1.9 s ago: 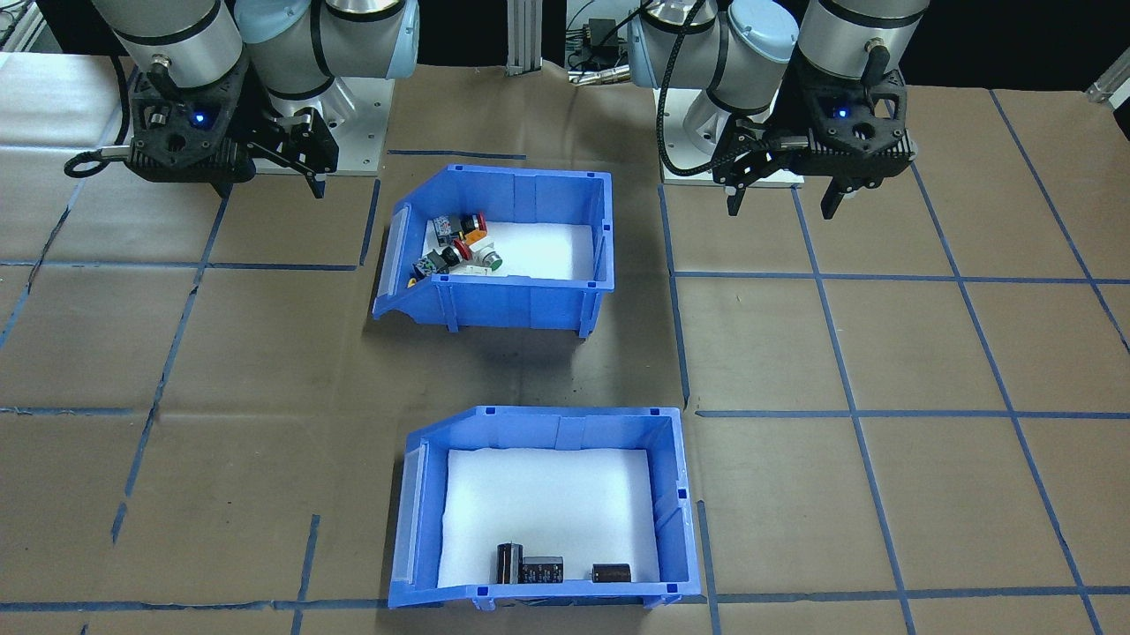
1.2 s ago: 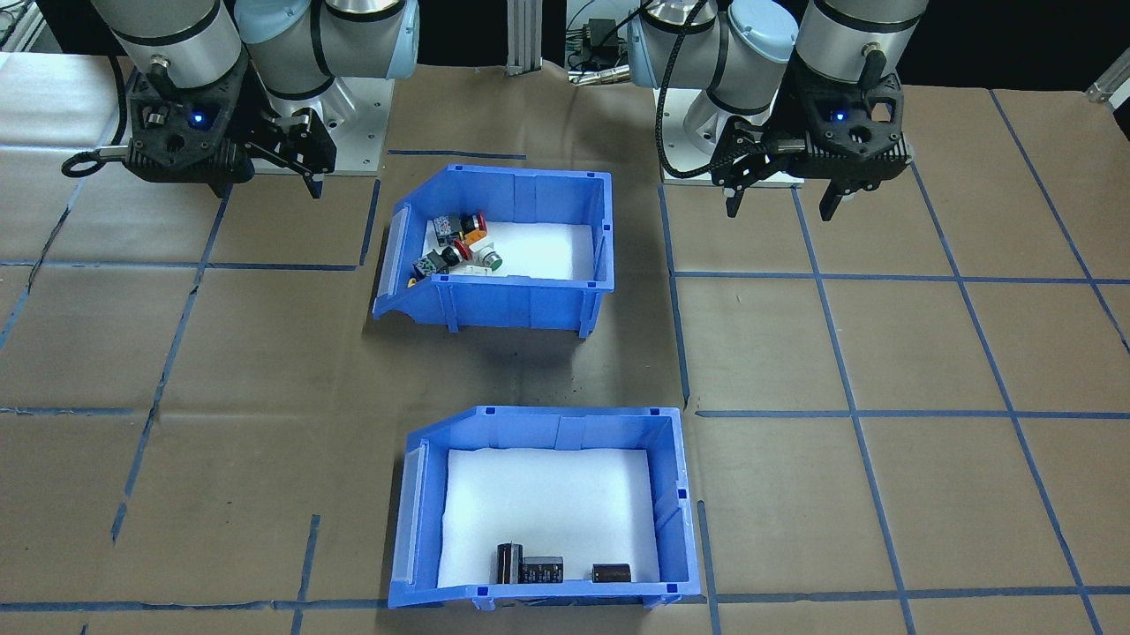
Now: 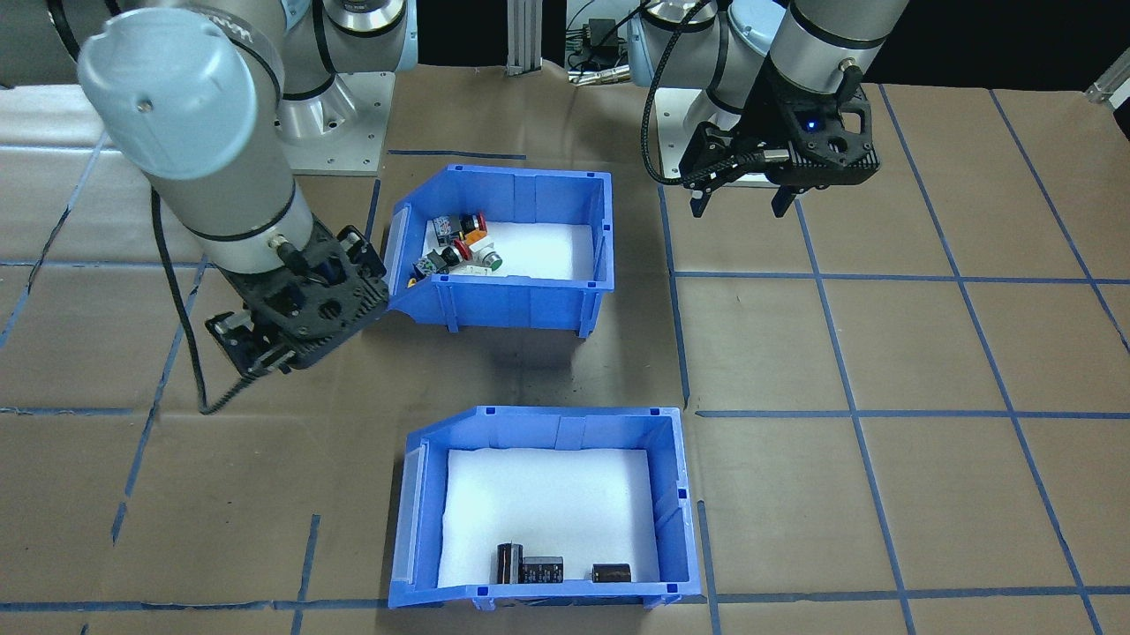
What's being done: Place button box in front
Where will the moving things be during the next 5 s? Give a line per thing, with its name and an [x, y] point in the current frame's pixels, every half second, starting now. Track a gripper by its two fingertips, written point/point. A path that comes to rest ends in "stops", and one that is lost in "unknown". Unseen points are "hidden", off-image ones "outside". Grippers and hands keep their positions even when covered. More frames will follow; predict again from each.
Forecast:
blue bin with push buttons: [500, 249] [500, 249] [500, 249] [500, 249] [500, 249] [500, 249] [503, 253] [516, 271] [528, 289] [520, 365] [504, 460]
blue bin with black capacitors: [546, 508] [546, 508] [546, 508] [546, 508] [546, 508] [546, 508] [510, 514] [361, 542] [211, 569] [154, 522] [124, 453]
left gripper: [284, 370]/[362, 325] [388, 408]/[440, 355] [491, 445]/[518, 386] [571, 472]/[578, 412] [581, 469]/[585, 423] [591, 466]/[593, 434] [558, 471]/[558, 450] [384, 501]/[388, 479] [210, 531]/[218, 508] [143, 475]/[151, 455] [108, 392]/[116, 376]
right gripper: [696, 217]/[779, 217] [654, 197]/[712, 184] [613, 177]/[646, 151] [578, 166]/[591, 132] [558, 183]/[570, 153] [539, 199]/[548, 174] [526, 213]/[533, 193] [532, 221]/[539, 204] [539, 229]/[544, 214] [537, 304]/[542, 288] [533, 398]/[537, 382]

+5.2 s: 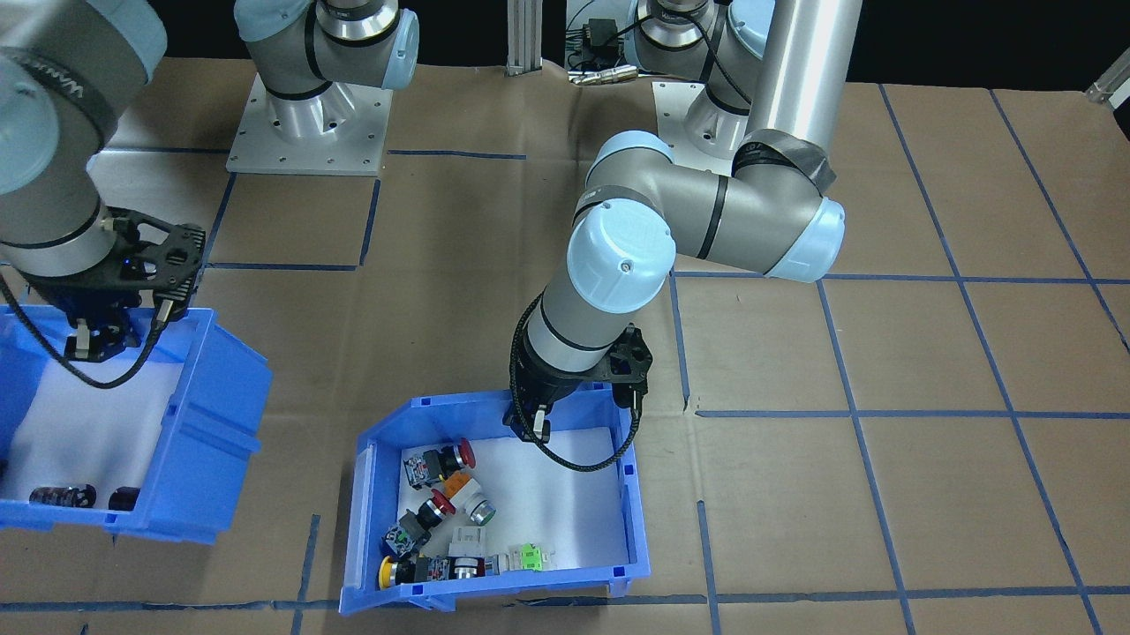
blue bin with black capacitors: [111, 423] [127, 386] [143, 348] [153, 326] [187, 313] [261, 290] [328, 277] [390, 274] [451, 272] [464, 280] [464, 280]
left gripper: [94, 356]/[101, 342] [119, 318]/[124, 305] [144, 281]/[148, 268] [160, 259]/[164, 247] [200, 247]/[204, 235] [278, 226]/[283, 214] [350, 216]/[355, 205] [415, 216]/[421, 206] [479, 217]/[484, 207] [492, 227]/[496, 216] [488, 231]/[500, 208]
right gripper: [531, 439]/[535, 422] [533, 448]/[539, 427] [534, 456]/[544, 433] [532, 462]/[553, 427] [559, 434]/[607, 392] [631, 363]/[711, 333] [676, 312]/[771, 294] [695, 281]/[788, 275] [713, 250]/[803, 257] stops

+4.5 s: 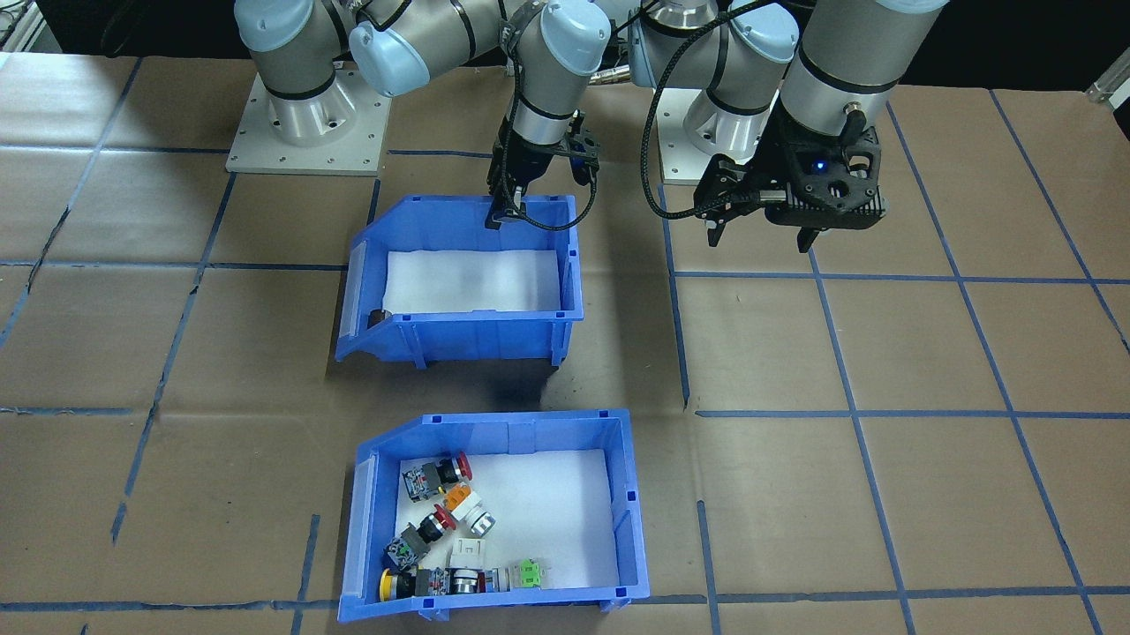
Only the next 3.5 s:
left gripper: [493, 228]/[496, 217] [487, 231]/[500, 208] [426, 229]/[460, 205] [332, 223]/[393, 206] [238, 217]/[326, 206] [204, 215]/[302, 210] [209, 215]/[305, 217] [214, 215]/[307, 222]
right gripper: [713, 245]/[803, 252] [712, 246]/[802, 252] [712, 241]/[802, 246] [712, 231]/[803, 236] [713, 221]/[803, 226] [715, 222]/[805, 228] [719, 230]/[808, 237] [722, 236]/[810, 245]

